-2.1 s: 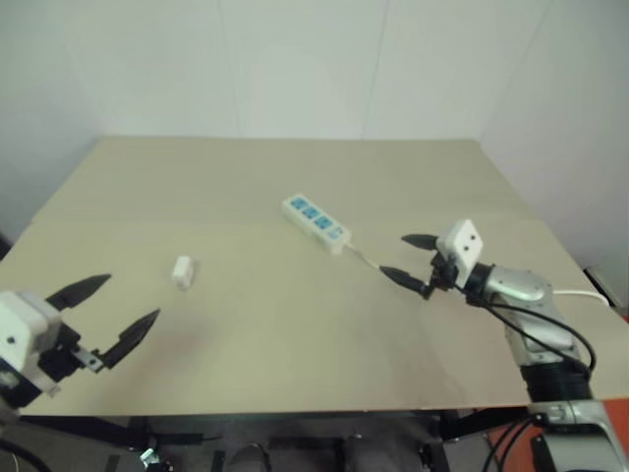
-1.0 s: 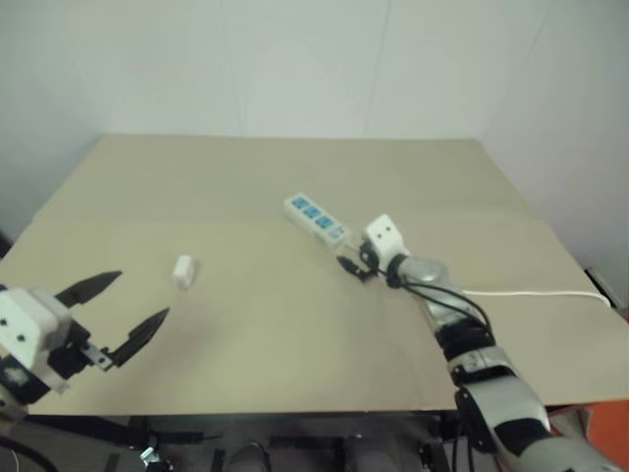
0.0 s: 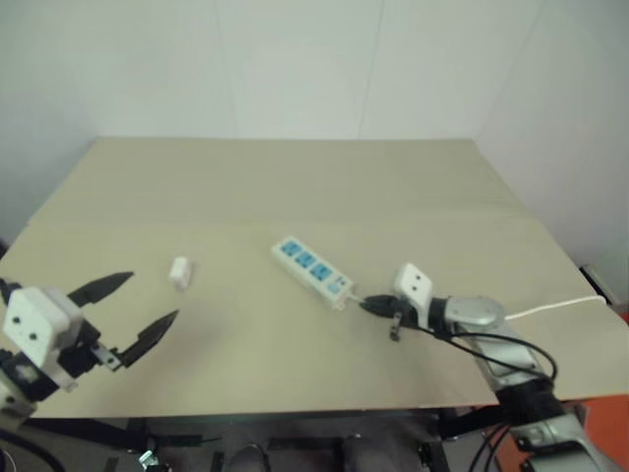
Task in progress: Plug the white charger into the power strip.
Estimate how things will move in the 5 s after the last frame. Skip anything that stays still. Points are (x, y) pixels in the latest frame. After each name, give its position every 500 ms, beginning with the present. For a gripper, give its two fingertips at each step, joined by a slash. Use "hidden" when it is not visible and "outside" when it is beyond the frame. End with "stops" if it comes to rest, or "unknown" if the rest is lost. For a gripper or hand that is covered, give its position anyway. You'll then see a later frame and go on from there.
white power strip with blue sockets: (313, 271) (313, 279) (314, 278) (314, 279) (313, 280) (312, 281) (307, 284) (298, 290) (288, 298) (281, 299) (273, 300)
left gripper: (135, 272)/(180, 310) (141, 269)/(184, 306) (150, 267)/(191, 304) (154, 267)/(194, 305) (156, 268)/(196, 306) (159, 269)/(198, 307) (161, 269)/(200, 307) (157, 260)/(196, 298) (148, 245)/(190, 278) (139, 241)/(187, 261) (131, 237)/(184, 244)
right gripper: (363, 299)/(359, 304) (355, 290)/(343, 303) (342, 274)/(320, 298) (340, 275)/(316, 301) (341, 278)/(318, 304) (343, 282)/(319, 307) (337, 284)/(312, 309) (328, 285)/(305, 313) (319, 287)/(302, 319) (311, 286)/(297, 319) (303, 284)/(292, 319)

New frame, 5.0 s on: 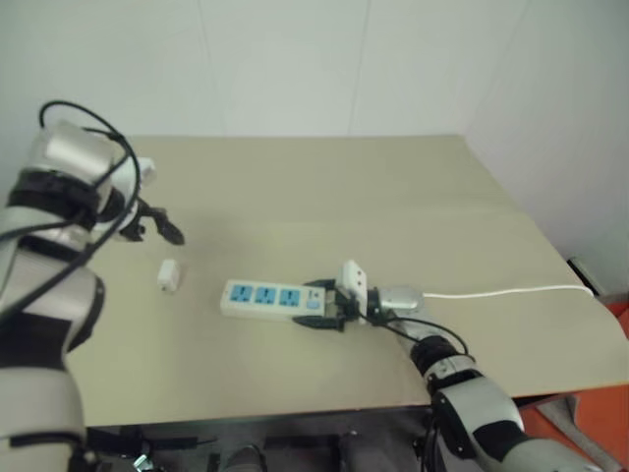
white charger: (169, 275) (169, 275) (164, 273) (153, 268) (156, 294) (174, 296) (176, 296) (176, 296) (176, 295) (178, 292) (246, 183)
left gripper: (131, 237)/(184, 244) (142, 258)/(192, 265) (146, 268)/(188, 275) (142, 263)/(163, 273) (152, 289)/(162, 303) (154, 275)/(171, 303) (154, 268)/(173, 304) (164, 273)/(180, 310) (174, 279)/(187, 312) (180, 285)/(192, 301) (251, 166)/(262, 182)

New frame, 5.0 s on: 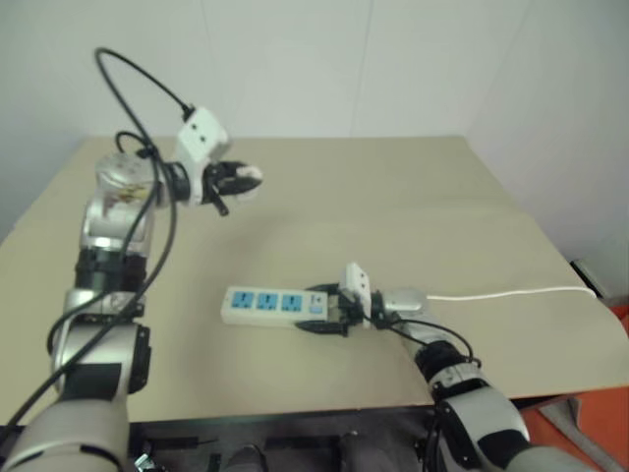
white charger: (246, 183) (283, 207) (278, 259) (280, 287) (286, 297) (288, 298) stops
left gripper: (251, 166)/(262, 182) (285, 187)/(300, 204) (282, 238)/(293, 258) (289, 267)/(294, 289) (296, 280)/(300, 300) (296, 282)/(300, 301) stops

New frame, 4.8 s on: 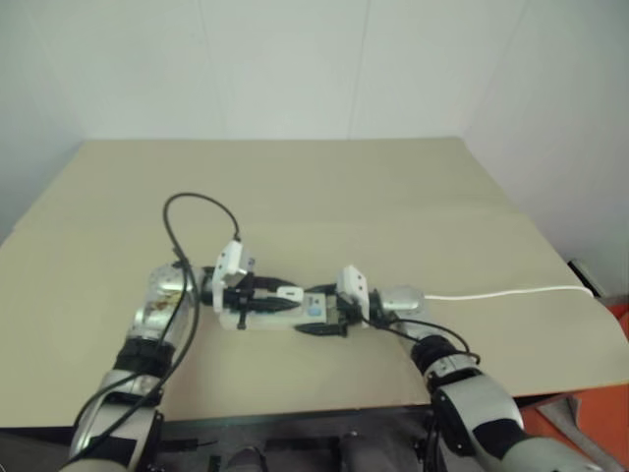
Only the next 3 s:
left gripper: (298, 286)/(302, 304) (296, 288)/(300, 306) (294, 291)/(298, 310) (291, 289)/(292, 324) (277, 267)/(279, 309) (253, 246)/(256, 293) (222, 267)/(230, 314)
right gripper: (302, 290)/(294, 327) (301, 291)/(293, 327) (300, 293)/(292, 330) (301, 294)/(293, 330) (308, 287)/(301, 324) (318, 277)/(314, 315) (348, 268)/(344, 307)

